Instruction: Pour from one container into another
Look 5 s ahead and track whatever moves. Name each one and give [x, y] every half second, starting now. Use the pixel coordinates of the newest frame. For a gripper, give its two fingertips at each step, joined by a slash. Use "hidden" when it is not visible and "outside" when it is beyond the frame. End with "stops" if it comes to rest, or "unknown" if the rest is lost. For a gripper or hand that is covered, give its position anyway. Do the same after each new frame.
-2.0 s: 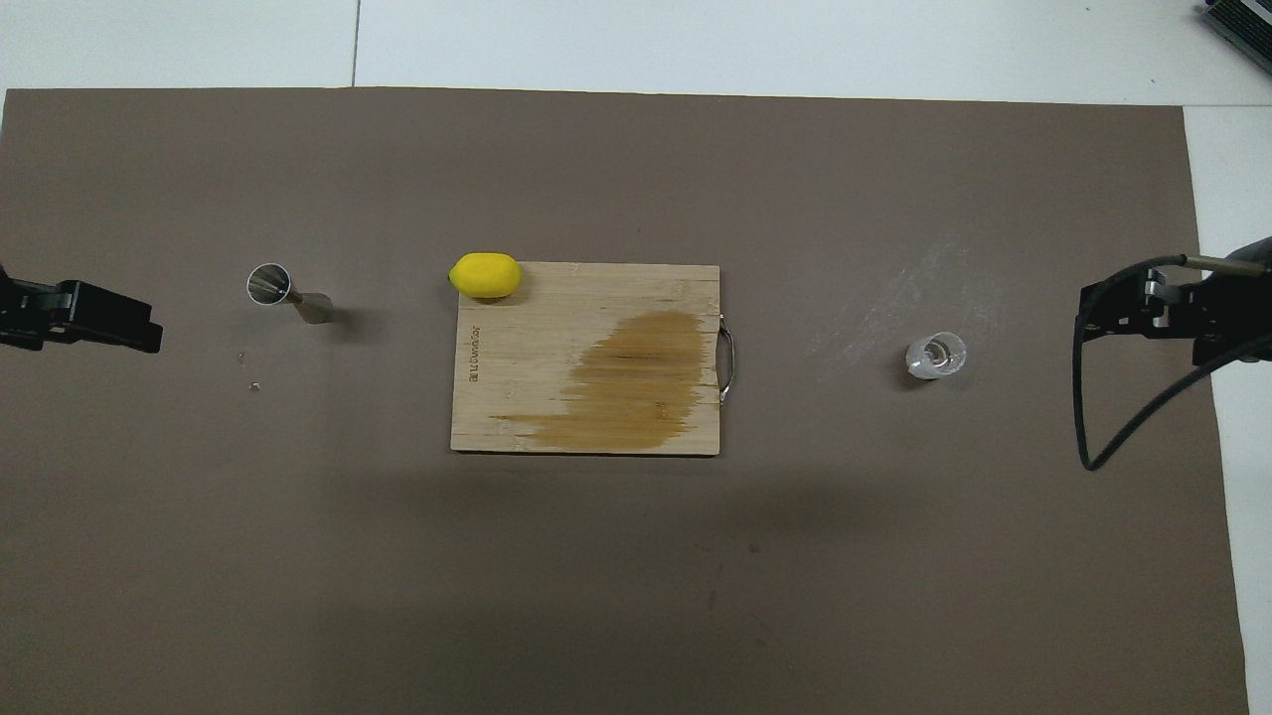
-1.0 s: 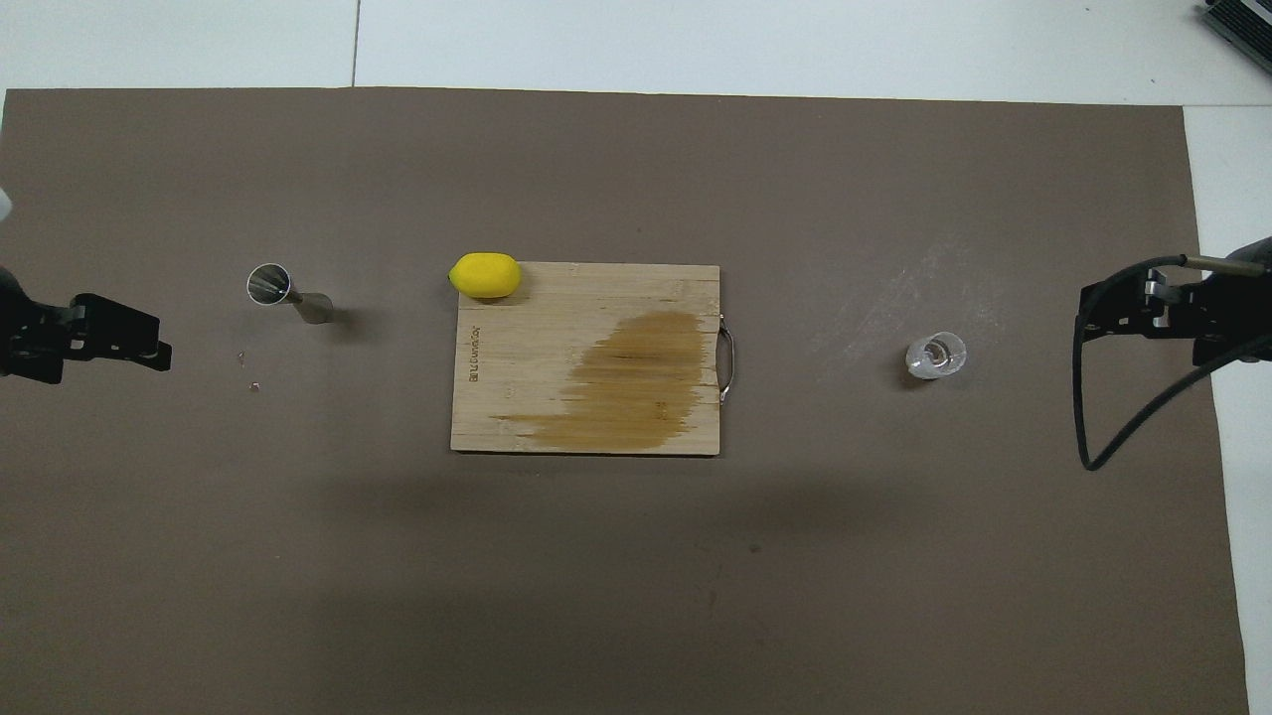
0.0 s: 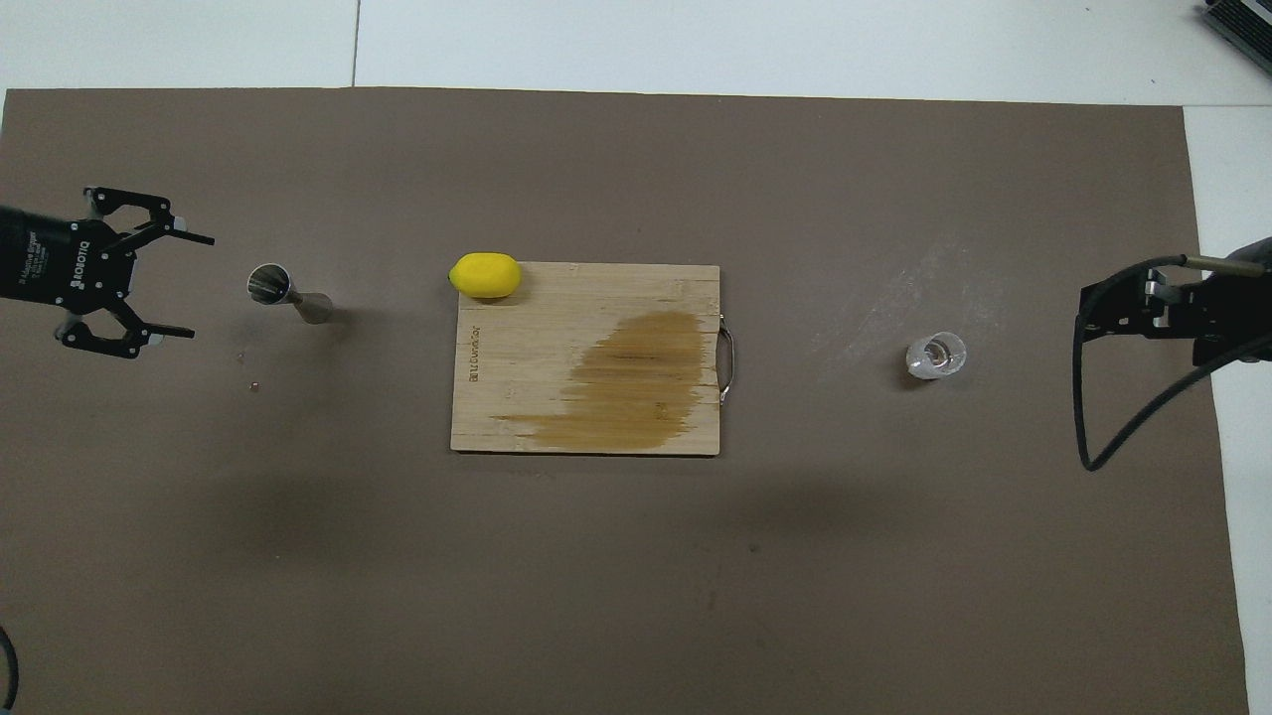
metal jigger: [288, 294] [288, 294] [288, 294] [288, 294] [288, 294] [288, 294] [288, 294] [288, 294] [288, 294] [290, 282] [319, 250]
robot's left gripper: [206, 242]/[188, 327] [188, 261]/[215, 338] [211, 287]/[248, 348] [236, 282]/[275, 337] [244, 274]/[286, 327] [250, 268]/[291, 319] [255, 266]/[294, 312] [258, 267]/[293, 309] [262, 269]/[289, 300] [257, 261]/[283, 290] [289, 218]/[314, 251]

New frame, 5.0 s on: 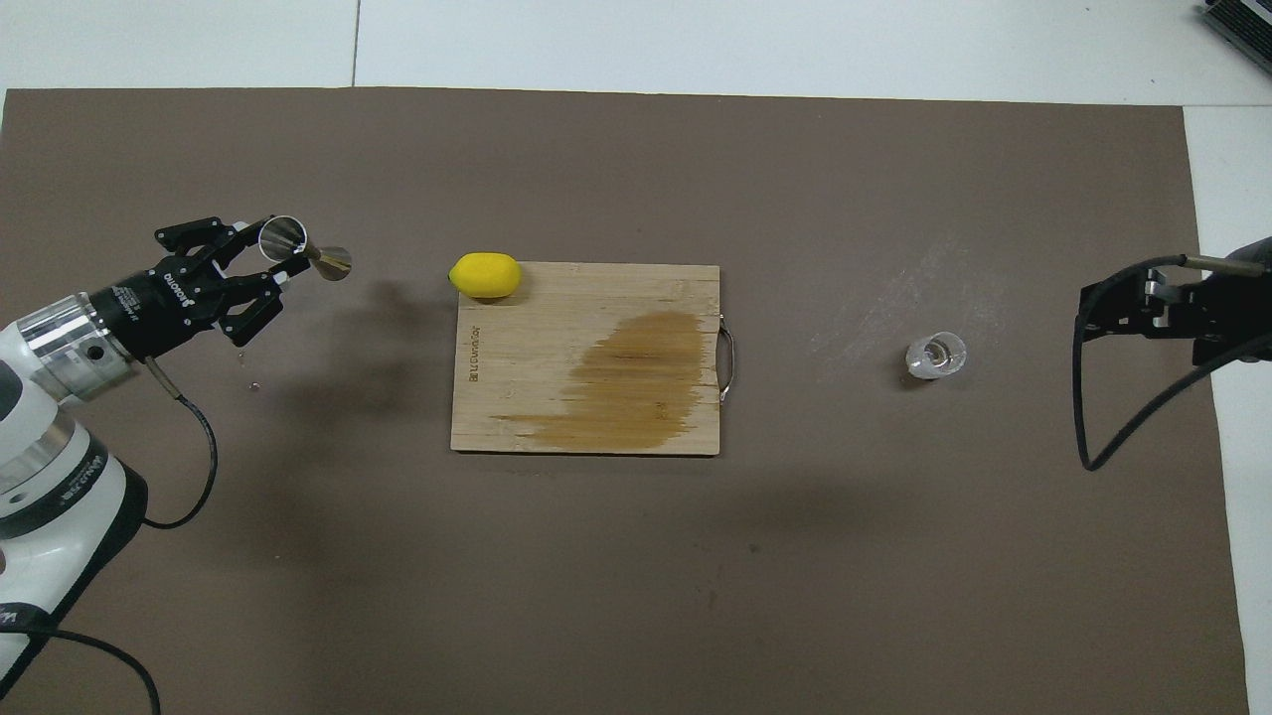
metal jigger: [302, 248] [474, 263] [615, 287] [640, 301] [649, 307] [659, 317] stops
robot's left gripper: [276, 220]/[302, 252] [457, 233]/[477, 272] [605, 259]/[633, 294] [632, 278]/[660, 309] [640, 280]/[668, 311] [648, 292]/[675, 321] [654, 296]/[681, 326] [653, 296]/[680, 326] [647, 293]/[682, 332] [634, 286]/[685, 342] [618, 257]/[677, 319]
robot's right gripper: [1196, 351]/[1084, 329] [1196, 351]/[1084, 329] [1196, 351]/[1084, 329] [1196, 351]/[1084, 329] [1183, 349]/[1072, 330] [1180, 360]/[1068, 347] [1174, 356]/[1069, 344] [1168, 352]/[1064, 340] [1160, 360]/[1078, 331] [1088, 363]/[1038, 293] [1006, 349]/[994, 276]

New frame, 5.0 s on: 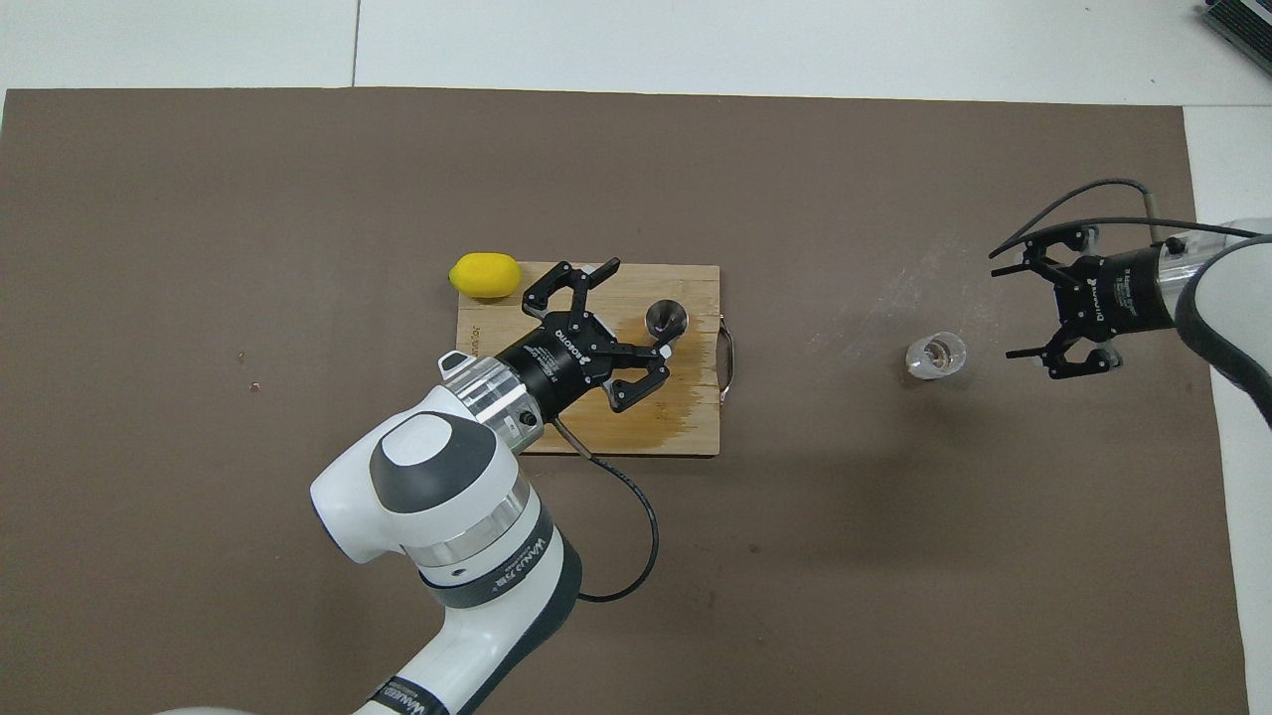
small clear glass: [936, 355] [936, 355] [936, 355] [936, 355] [936, 355] [925, 348] [897, 330] [869, 311] [829, 294] [771, 280] [723, 284]
robot's left gripper: [618, 260]/[677, 320] [612, 234]/[658, 312] [589, 218]/[609, 306] [579, 260]/[554, 337] [485, 241]/[436, 305] [358, 240]/[288, 280] [251, 277]/[171, 292] [175, 309]/[75, 313] [152, 329]/[45, 332] [139, 338]/[28, 341] [146, 355]/[36, 358]
robot's right gripper: [1010, 349]/[996, 275] [999, 364]/[996, 296] [975, 387]/[977, 326] [946, 381]/[953, 322] [927, 388]/[938, 327] [914, 381]/[925, 322] [909, 366]/[916, 331] [862, 336]/[870, 299] [806, 318]/[812, 279] [753, 307]/[759, 267] [716, 310]/[721, 269]

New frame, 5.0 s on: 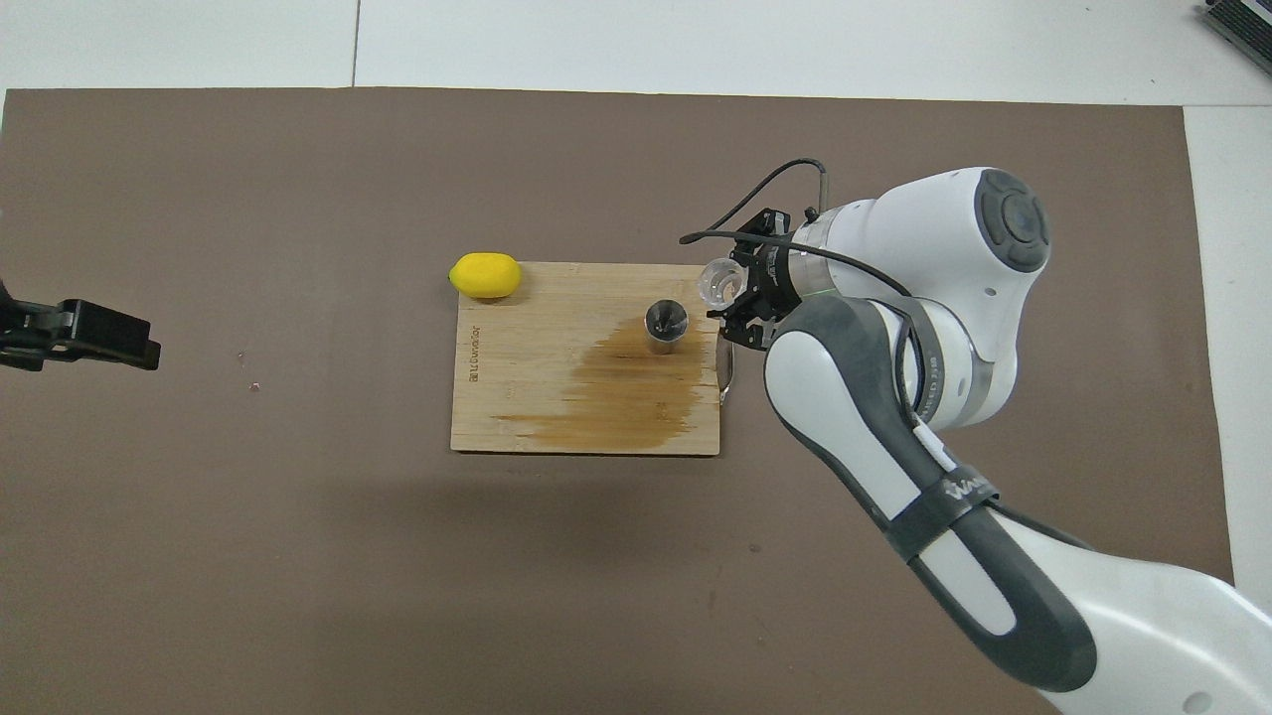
small clear glass: [721, 284] [699, 308] [693, 315] [690, 316] [688, 316] [683, 316] [680, 316] [682, 312] [687, 303] [718, 285] [777, 277]
robot's right gripper: [715, 311]/[719, 270] [703, 329]/[701, 289] [706, 333]/[700, 293] [709, 330]/[699, 291] [712, 327]/[698, 289] [707, 327]/[692, 289] [705, 327]/[690, 288] [708, 319]/[694, 280] [700, 315]/[691, 275] [717, 302]/[716, 260] [759, 287]/[763, 246]

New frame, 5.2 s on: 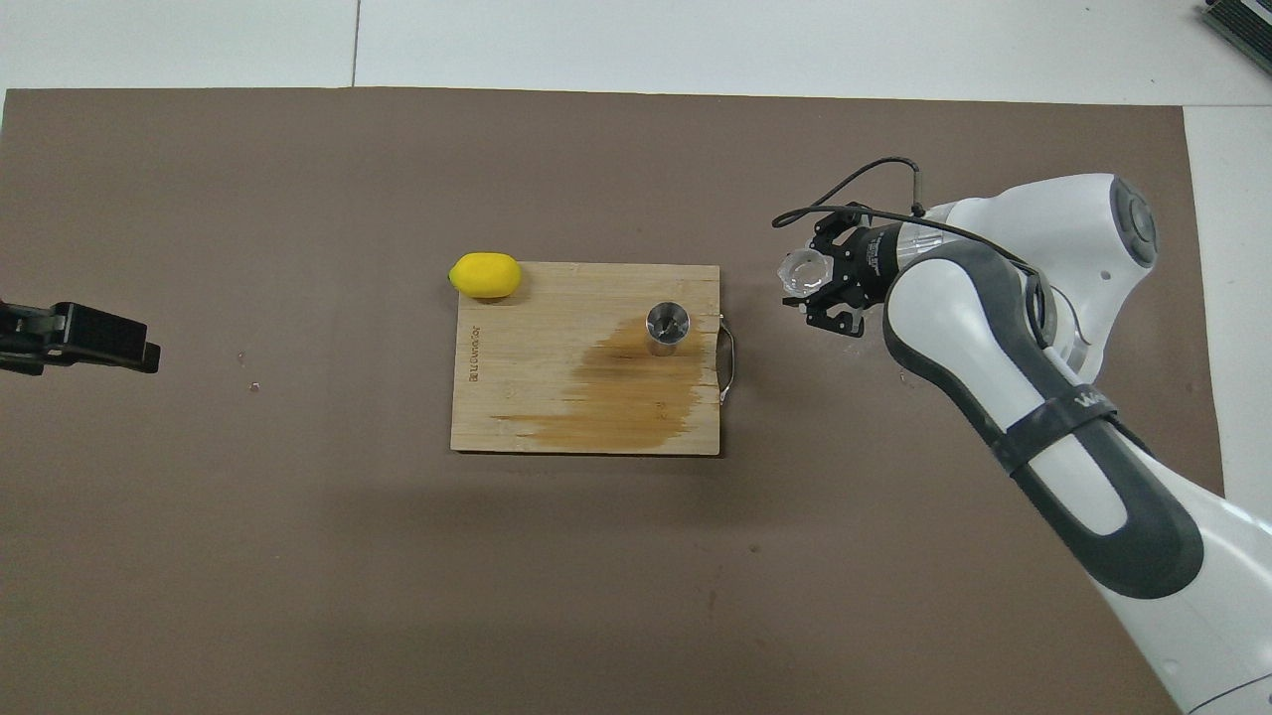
small clear glass: [803, 274] [869, 302] [915, 330] [912, 339] stops
robot's right gripper: [788, 298]/[791, 260] [847, 325]/[848, 288] [897, 350]/[897, 314] [887, 359]/[887, 324] [898, 371]/[898, 304] [940, 377]/[926, 311] [988, 374]/[939, 323] [978, 371]/[908, 342] [1043, 380]/[957, 358] [1158, 336]/[1050, 315] [1179, 336]/[1067, 319]

